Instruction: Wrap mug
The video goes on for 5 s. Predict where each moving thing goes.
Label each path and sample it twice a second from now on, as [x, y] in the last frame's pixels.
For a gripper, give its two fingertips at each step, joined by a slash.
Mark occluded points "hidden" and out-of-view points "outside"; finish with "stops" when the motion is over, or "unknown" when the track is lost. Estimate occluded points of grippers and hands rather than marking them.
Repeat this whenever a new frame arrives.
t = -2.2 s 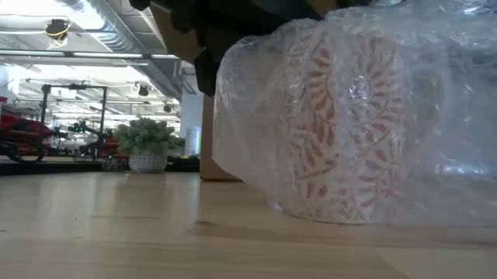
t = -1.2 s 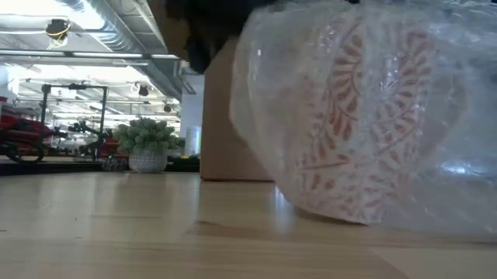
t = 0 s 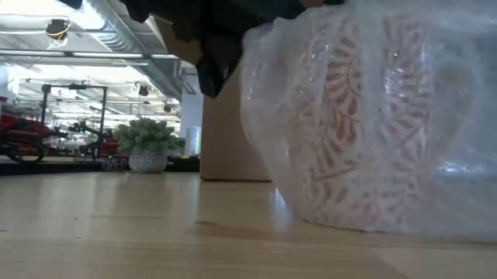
white mug with orange leaf pattern: [367, 122] [387, 122] [386, 122] [384, 122] [388, 122] [389, 123] [393, 124] [383, 125] [385, 126] [370, 127] [358, 128]
clear bubble wrap sheet: [378, 118] [390, 118] [391, 117] [393, 116] [393, 117] [395, 118] [396, 118] [394, 118] [396, 117] [388, 119] [383, 122]
left gripper: [331, 40]/[325, 44] [330, 43]/[325, 47] [330, 43]/[325, 47] [330, 43]/[325, 47] [331, 43]/[325, 46] [335, 41]/[329, 44] [318, 26]/[312, 31] [293, 73]/[285, 77] [326, 44]/[319, 48] [339, 40]/[332, 44] [344, 44]/[338, 48]
right gripper: [334, 16]/[356, 17] [350, 25]/[369, 25] [342, 27]/[361, 27] [341, 27]/[355, 27] [352, 13]/[362, 13] [355, 27]/[366, 28] [357, 25]/[369, 26] [354, 35]/[365, 35] [359, 33]/[370, 33] [354, 28]/[365, 28] [351, 34]/[361, 34]

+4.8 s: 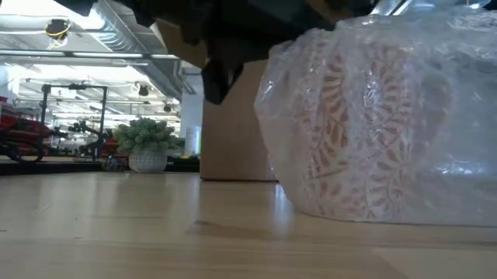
right gripper: [349, 25]/[360, 25] [353, 48]/[362, 48] [353, 52]/[363, 52] [349, 49]/[359, 49] [352, 39]/[361, 40] [362, 30]/[371, 32] [371, 21]/[381, 23] [344, 18]/[351, 20] outside outside outside

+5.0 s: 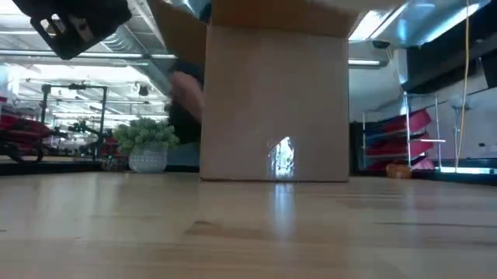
left gripper: outside outside [167, 45]/[162, 51] [180, 62]/[174, 68] [185, 72]/[179, 76] [184, 72]/[178, 77] [176, 46]/[171, 51] [153, 21]/[148, 26] [127, 22]/[123, 26] [121, 39]/[118, 43] [130, 51]/[127, 55]
right gripper: outside outside outside outside outside outside outside outside outside [378, 18]/[382, 23] [374, 47]/[378, 53]

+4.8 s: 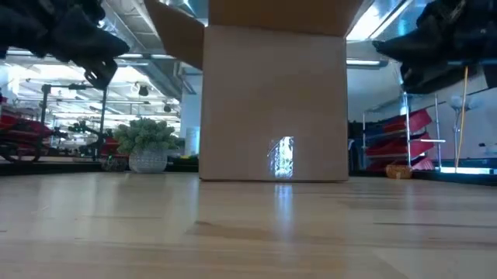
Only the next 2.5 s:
left gripper: [130, 47]/[127, 51] [131, 56]/[128, 60] [132, 66]/[129, 69] [134, 74]/[131, 78] [125, 64]/[123, 68] [123, 62]/[121, 66]
right gripper: [372, 43]/[377, 49] [378, 54]/[381, 60] [383, 66]/[386, 70] [386, 76]/[388, 80] [387, 75]/[389, 79] [389, 72]/[391, 76]

